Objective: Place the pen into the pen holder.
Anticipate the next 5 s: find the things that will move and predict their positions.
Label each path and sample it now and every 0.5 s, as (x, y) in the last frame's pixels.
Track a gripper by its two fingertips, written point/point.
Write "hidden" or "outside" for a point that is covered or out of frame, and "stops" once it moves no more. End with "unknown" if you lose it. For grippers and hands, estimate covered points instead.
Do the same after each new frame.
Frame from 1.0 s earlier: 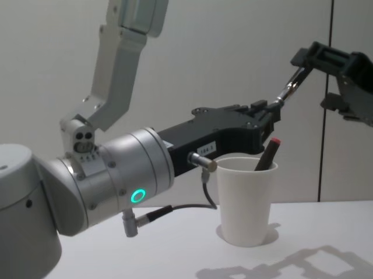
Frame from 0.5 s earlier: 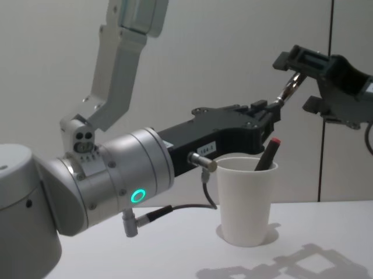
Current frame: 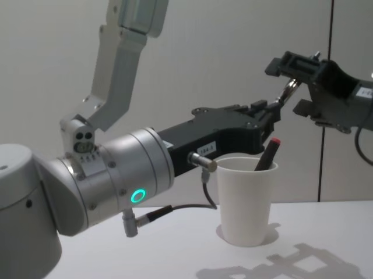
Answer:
black and silver ballpoint pen: (286, 95) (286, 96) (285, 105) (282, 124) (280, 133) (284, 133) (291, 117) (296, 98) (283, 93) (269, 104) (261, 119)
left gripper: (264, 107)/(276, 112) (264, 107)/(276, 112) (264, 108)/(278, 113) (261, 106)/(281, 113) (251, 105)/(293, 115) (242, 104)/(302, 117) stops
right gripper: (270, 69)/(298, 109) (274, 79)/(291, 102) (278, 86)/(284, 92) (279, 86)/(284, 93) (279, 86)/(284, 93) (281, 83)/(286, 90) (290, 67)/(296, 74) (294, 51)/(299, 58) (280, 47)/(285, 54) (263, 59)/(269, 65) (254, 74)/(261, 78)

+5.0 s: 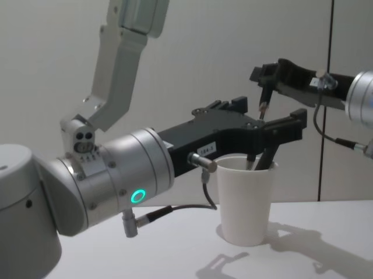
black and silver ballpoint pen: (261, 119) (261, 135) (256, 191) stops
left gripper: (242, 104)/(302, 117) (242, 104)/(302, 117) (242, 104)/(302, 117) (242, 104)/(302, 117) (242, 104)/(302, 117) (230, 107)/(289, 121) (199, 114)/(256, 130) (168, 121)/(223, 138) (137, 124)/(192, 144) (131, 124)/(186, 144) (131, 124)/(185, 144)
right gripper: (254, 74)/(261, 78) (251, 77)/(260, 80) (247, 75)/(262, 79) (240, 75)/(264, 80) (232, 74)/(265, 80) (235, 81)/(274, 87) (255, 102)/(297, 104) (274, 123)/(320, 121) (301, 142)/(351, 135) (320, 153)/(372, 144) (321, 153)/(372, 145)

